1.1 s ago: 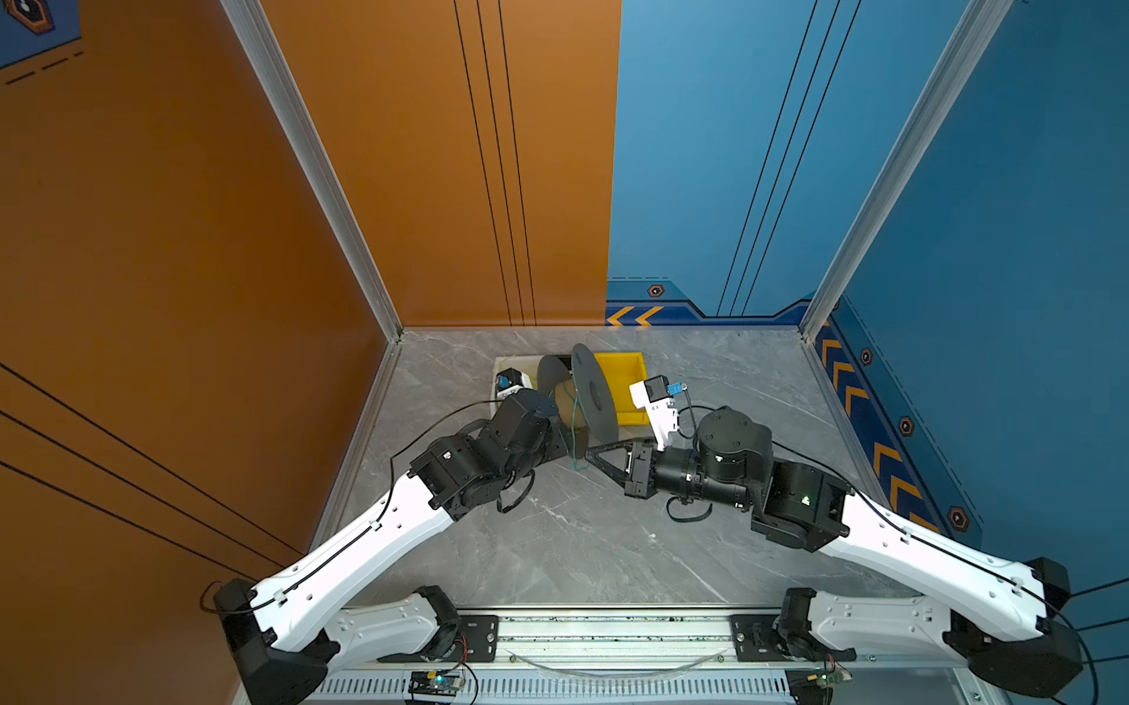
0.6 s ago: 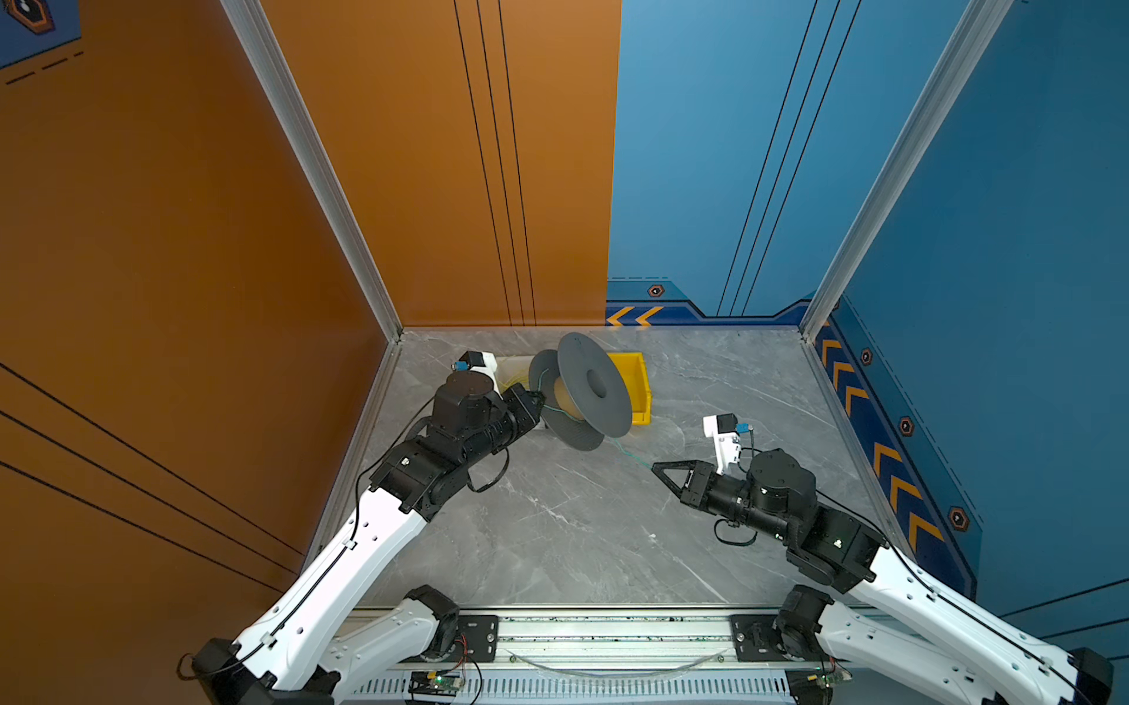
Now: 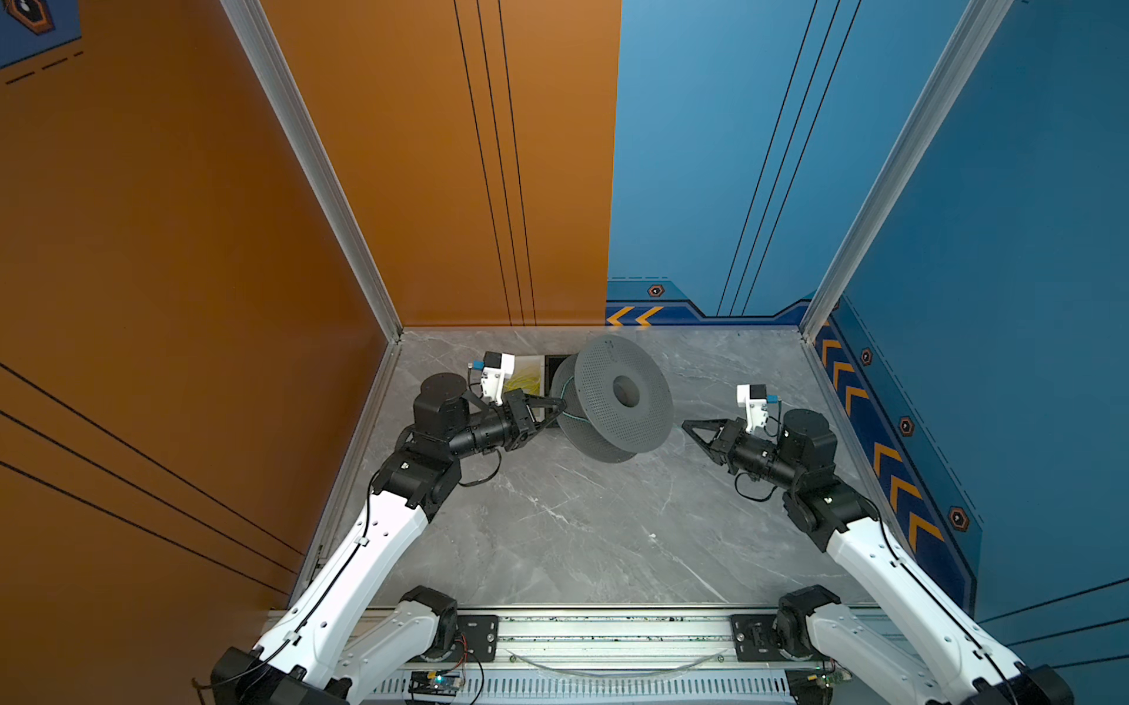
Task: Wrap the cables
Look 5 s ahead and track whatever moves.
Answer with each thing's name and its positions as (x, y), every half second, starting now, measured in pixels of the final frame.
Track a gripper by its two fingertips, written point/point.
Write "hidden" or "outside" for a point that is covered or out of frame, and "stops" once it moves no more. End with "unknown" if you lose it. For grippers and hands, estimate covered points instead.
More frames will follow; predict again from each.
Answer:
grey cable spool: (610, 398) (619, 402) (628, 405) (636, 406) (639, 395) (642, 384) (607, 367) (606, 413) (630, 488) (627, 490) (621, 487)
robot's left gripper: (563, 405)/(564, 404) (581, 424)/(582, 424) (588, 432)/(588, 432) (588, 434)/(588, 434) (591, 416)/(591, 415) (589, 405)/(589, 404) (556, 380)/(556, 379) (567, 430)/(568, 429) (590, 487)/(591, 487) (581, 490)/(582, 490) (579, 493)/(581, 492)
robot's right gripper: (685, 425)/(686, 425) (669, 380)/(669, 381) (660, 366)/(660, 366) (663, 387)/(664, 387) (661, 388)/(661, 388) (669, 382)/(671, 382) (696, 385)/(705, 390) (706, 387)/(723, 393) (666, 405)/(688, 407) (642, 412)/(664, 411) (637, 410)/(658, 409)

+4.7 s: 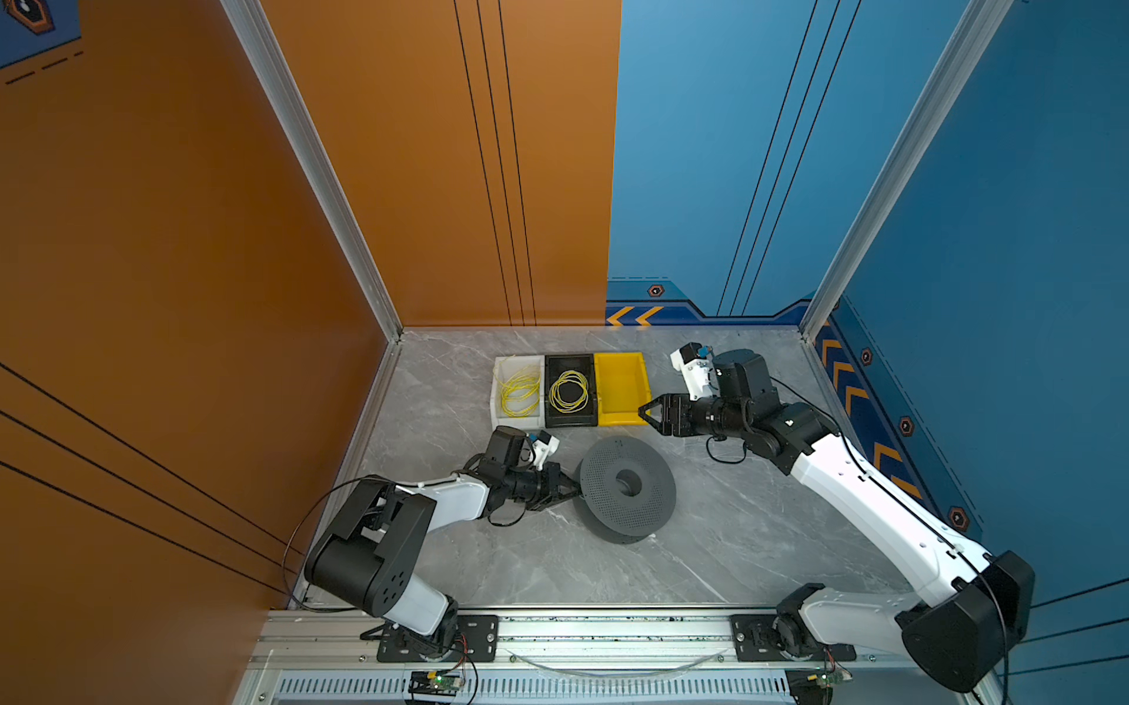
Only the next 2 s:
robot's left gripper: (581, 493)/(582, 492) (576, 494)/(578, 493) (543, 493)/(575, 482) (469, 446)/(515, 440) (438, 450)/(482, 448)
robot's right gripper: (640, 412)/(661, 411) (638, 405)/(659, 404) (638, 403)/(663, 401) (683, 393)/(729, 385) (742, 436)/(787, 443)

